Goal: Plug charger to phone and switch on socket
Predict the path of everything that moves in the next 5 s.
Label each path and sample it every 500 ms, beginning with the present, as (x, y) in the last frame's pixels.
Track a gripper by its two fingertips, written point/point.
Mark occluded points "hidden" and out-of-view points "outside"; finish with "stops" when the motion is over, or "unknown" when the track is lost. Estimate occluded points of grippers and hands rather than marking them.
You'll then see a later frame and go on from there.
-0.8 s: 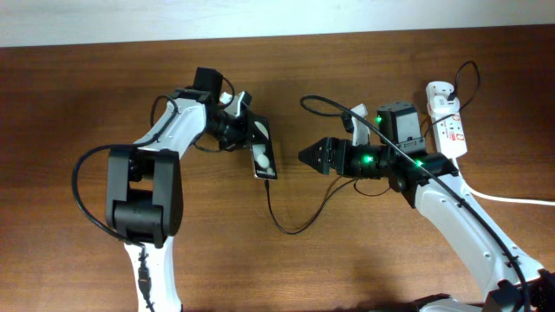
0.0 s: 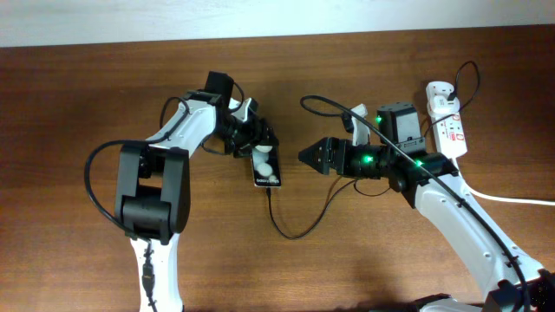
robot's left gripper: (261, 152)/(278, 144) (232, 136)/(255, 130) (175, 64)/(217, 54) stops
robot's right gripper: (302, 156)/(325, 161) (310, 163)/(334, 169) (383, 140)/(384, 141) (499, 115)/(499, 115) (462, 113)/(462, 113) (455, 116)/(455, 116) (447, 119)/(447, 119) (462, 122)/(462, 122) (458, 114)/(458, 114) (454, 115)/(454, 115) (465, 123)/(465, 123)

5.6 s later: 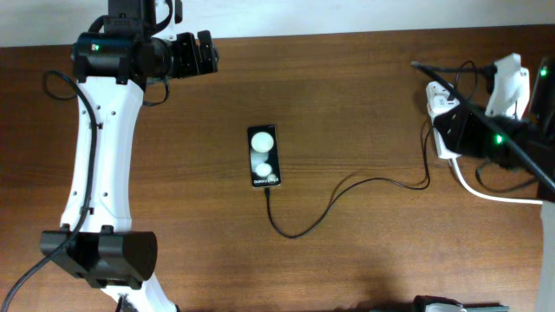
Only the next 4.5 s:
robot's left gripper: (173, 65)/(216, 55) (173, 65)/(216, 55) (173, 65)/(216, 55) (173, 65)/(216, 55) (173, 65)/(216, 55) (171, 104)/(214, 98) (163, 171)/(210, 182) (158, 194)/(203, 204) stops
robot's right gripper: (432, 122)/(450, 125) (413, 138)/(463, 140) (403, 158)/(457, 144) (386, 185)/(434, 172) (384, 191)/(429, 182) stops

